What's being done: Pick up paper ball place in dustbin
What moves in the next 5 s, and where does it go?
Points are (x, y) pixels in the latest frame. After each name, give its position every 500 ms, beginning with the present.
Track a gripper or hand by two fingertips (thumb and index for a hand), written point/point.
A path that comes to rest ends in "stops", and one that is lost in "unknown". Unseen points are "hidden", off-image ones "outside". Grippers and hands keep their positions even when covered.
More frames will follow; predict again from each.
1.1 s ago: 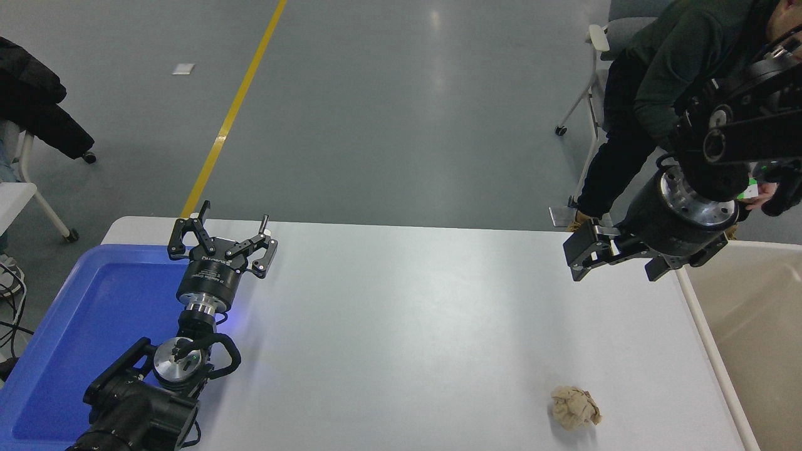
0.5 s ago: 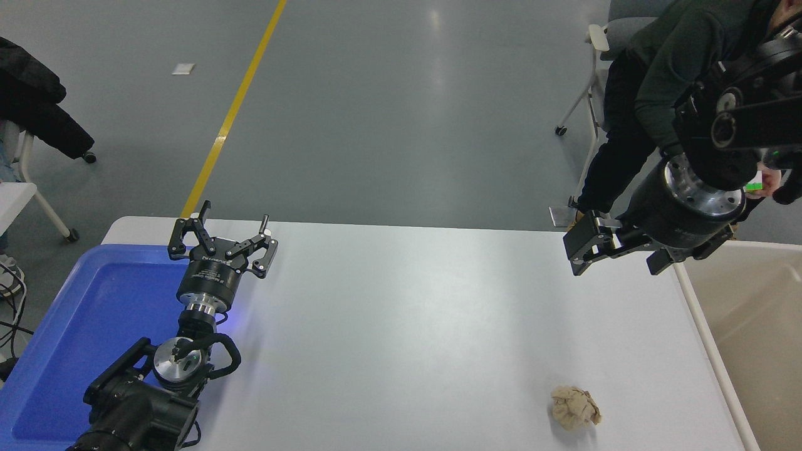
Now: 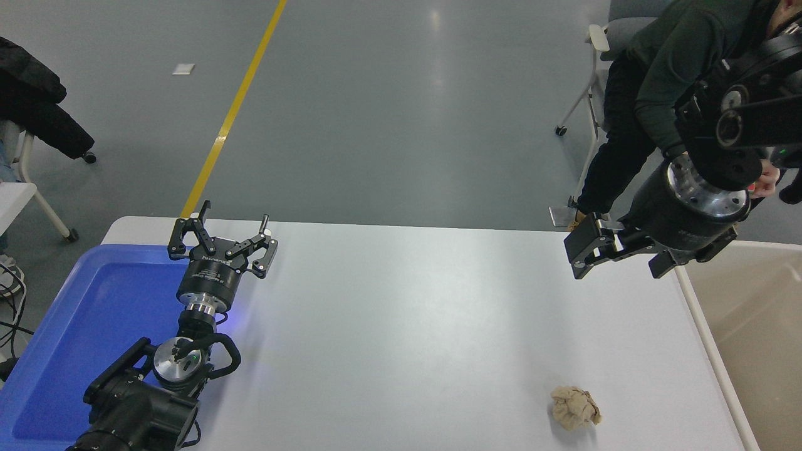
crumpled brown paper ball: (575, 407) (575, 407) (575, 407) (575, 407) (575, 408) (580, 405) (625, 365) (691, 304) (736, 249) (762, 187) hidden
robot's right gripper: (581, 270)/(652, 270) (573, 308)/(640, 311) (553, 367)/(609, 367) (548, 394)/(598, 391) (556, 400)/(583, 397) (576, 402)/(576, 402) (614, 367)/(614, 367) (689, 285)/(689, 285) (728, 236)/(728, 236) (787, 164)/(787, 164) outside

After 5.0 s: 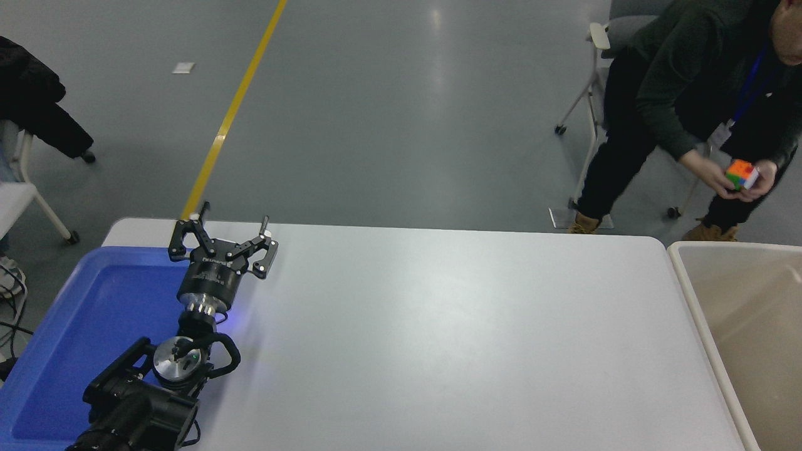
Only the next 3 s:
Rubik's cube: (742, 175) (745, 179) (742, 179) (755, 151) (764, 118) (766, 140) (783, 144)
human hand on the left: (731, 183)/(736, 195) (731, 183)/(738, 196) (734, 176)/(736, 193) (751, 141)/(748, 161) (760, 108)/(760, 126) (766, 132)/(764, 148) (778, 135)/(777, 154)
human hand on the right: (757, 168)/(748, 190) (757, 169)/(753, 192) (751, 168)/(751, 190) (762, 141)/(763, 162) (772, 109)/(767, 131) (746, 121)/(739, 143) (786, 137)/(771, 153)
robot's right gripper: outside outside outside outside/(796, 356) (801, 303)/(792, 352) (779, 247)/(777, 296) (692, 179)/(681, 226)

